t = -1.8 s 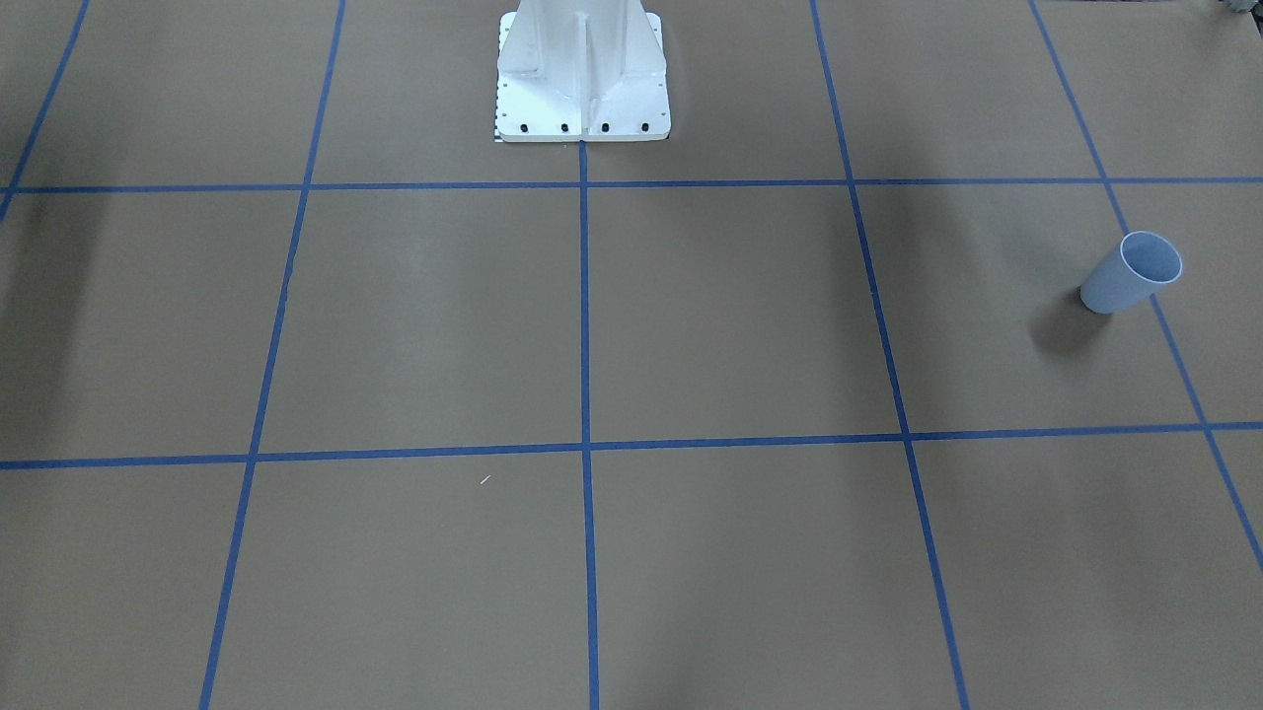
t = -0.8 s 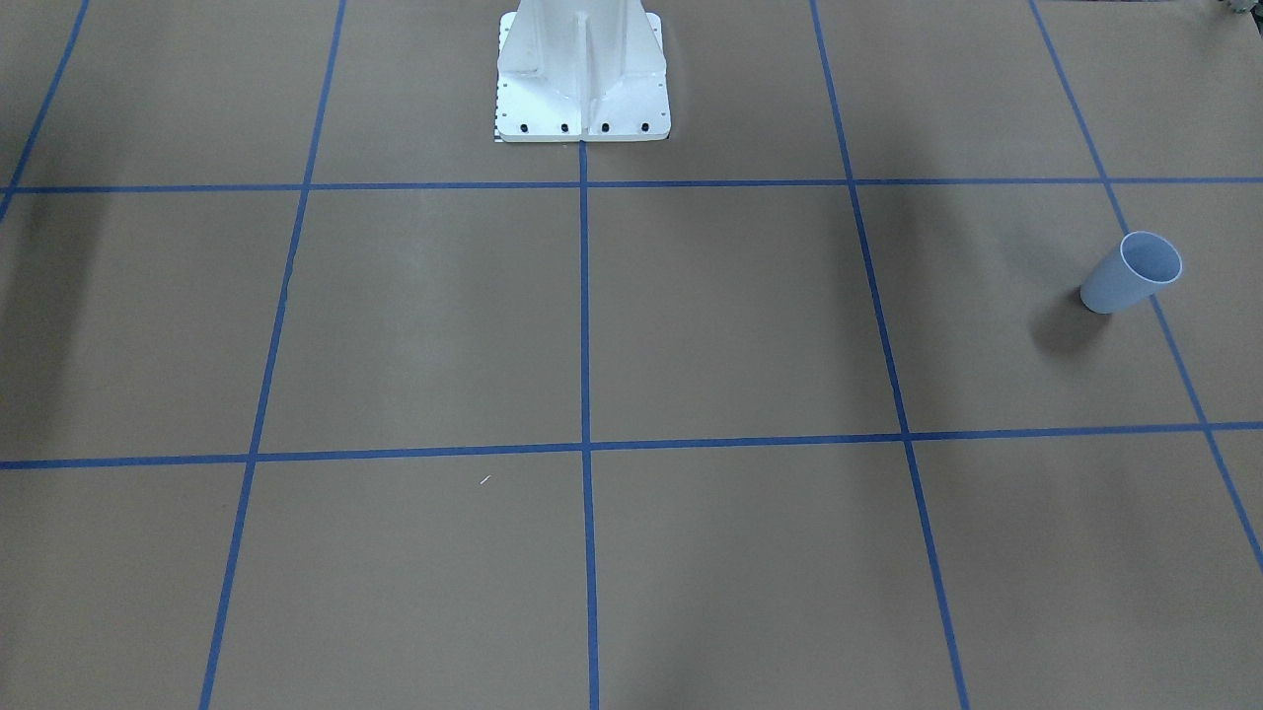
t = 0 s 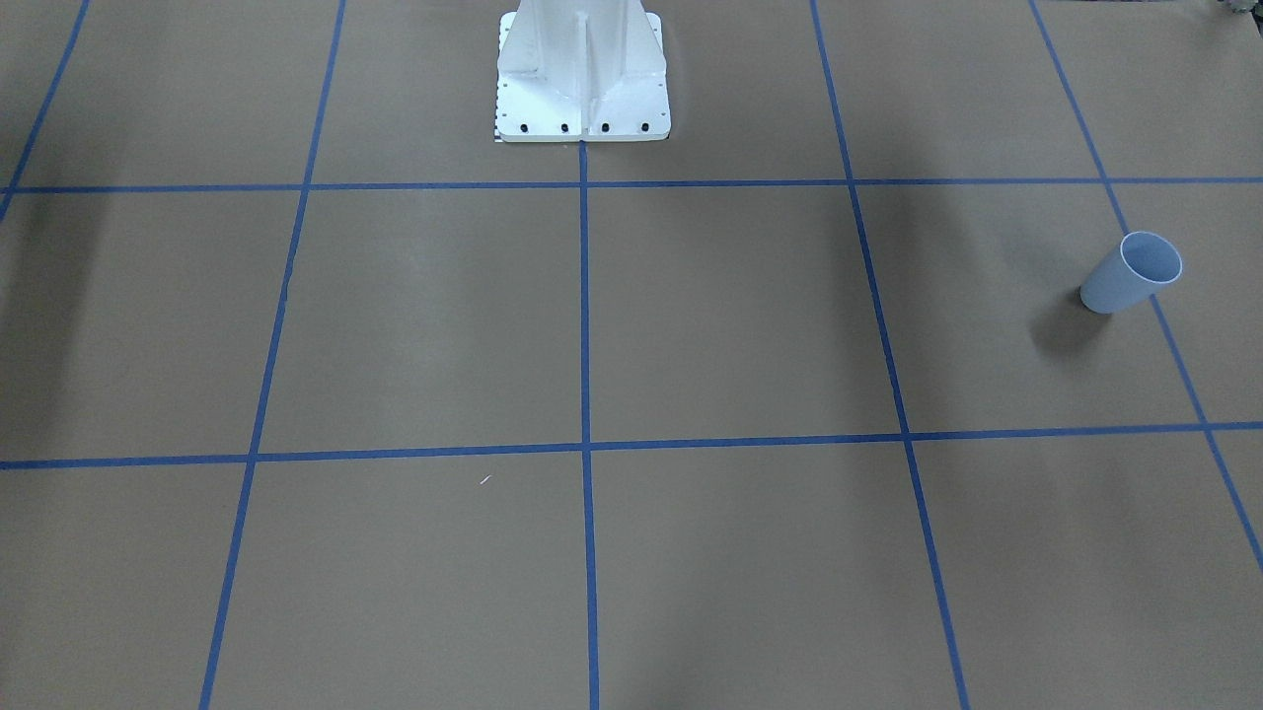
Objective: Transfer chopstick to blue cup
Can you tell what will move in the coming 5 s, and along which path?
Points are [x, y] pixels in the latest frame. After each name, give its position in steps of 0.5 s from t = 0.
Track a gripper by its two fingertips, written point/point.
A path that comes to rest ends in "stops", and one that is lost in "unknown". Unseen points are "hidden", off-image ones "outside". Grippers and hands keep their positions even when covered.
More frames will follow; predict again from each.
blue cup: [1131, 272] [1131, 272] [1131, 272] [1131, 272] [1131, 272] [1131, 272] [1125, 273] [1041, 292] [956, 311] [790, 356] [632, 396]
robot's left gripper: outside outside outside/[1239, 235] [1255, 250]/[1191, 245] [1226, 270]/[1166, 265] [1196, 275]/[1138, 269] [1161, 278]/[1141, 276] [1139, 263]/[1136, 263] [1080, 302]/[1077, 302] [804, 340]/[801, 341] [634, 393]/[631, 395]

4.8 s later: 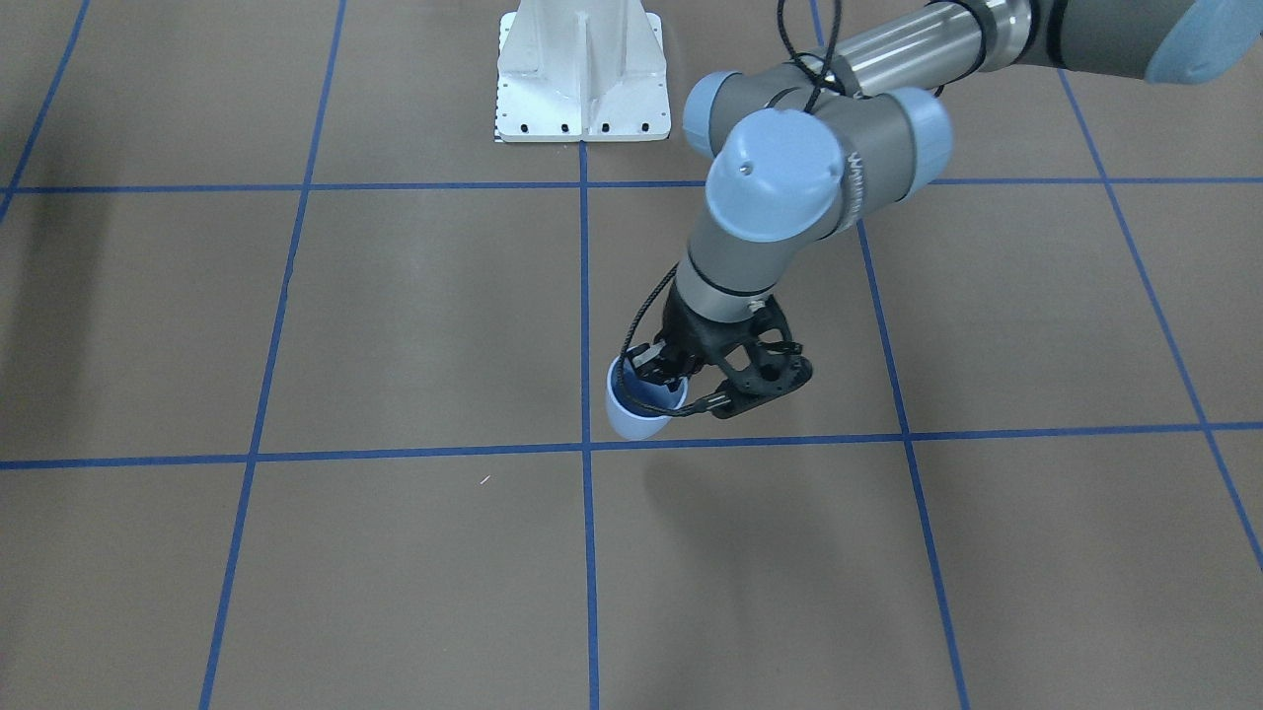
blue cup: [643, 398] [614, 392] [586, 386] [592, 383] stops
robot's left gripper: [676, 386]/[673, 387] [611, 385]/[608, 386] [613, 379]/[610, 380] [618, 376]/[613, 378] [660, 344]/[598, 362] [712, 342]/[635, 359] [720, 344]/[643, 361] [724, 347]/[646, 364] [744, 357]/[664, 373] stops

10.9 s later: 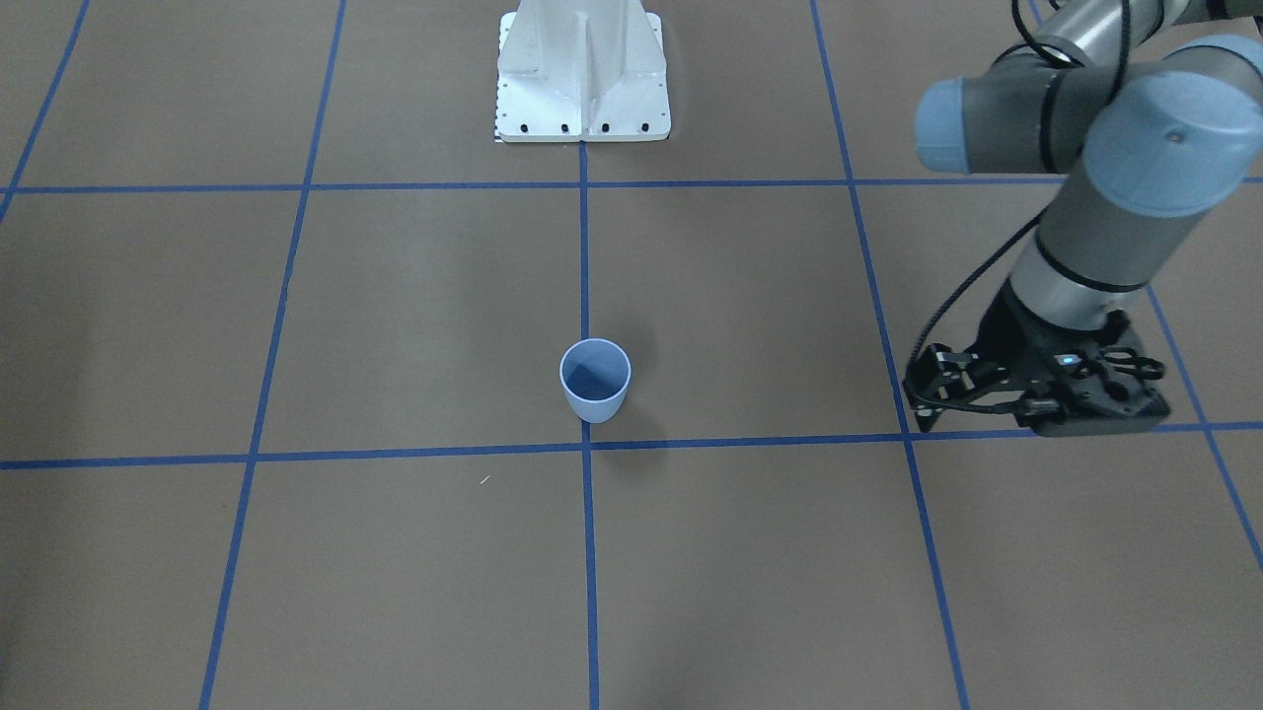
pink chopstick: hidden hidden [178, 294] [321, 307] [435, 320] [499, 342] [561, 375] [567, 381] [573, 386] [579, 392] [583, 397]
robot's left gripper: [1013, 426]/[922, 429] outside/[1202, 398] outside outside outside stops
robot's right gripper: outside outside outside [291, 311]/[280, 311] [417, 342]/[406, 342] [515, 371]/[505, 370] [544, 399]/[534, 398] [555, 395]/[545, 394] [563, 392]/[554, 391] [580, 397]/[550, 396] [581, 372]/[489, 370]

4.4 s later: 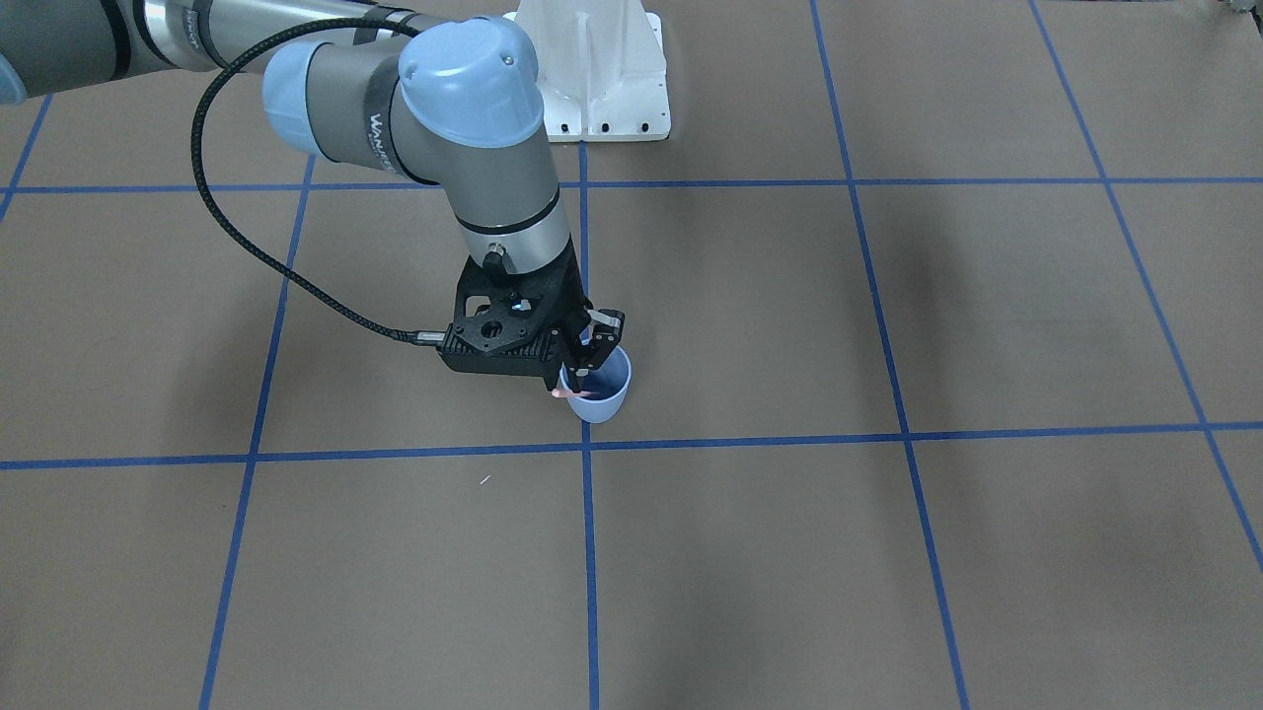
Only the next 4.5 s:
robot's right gripper: [570, 399]/[556, 398] [597, 383]/[514, 379] [418, 330]/[314, 333] [54, 304]/outside outside outside outside outside outside outside

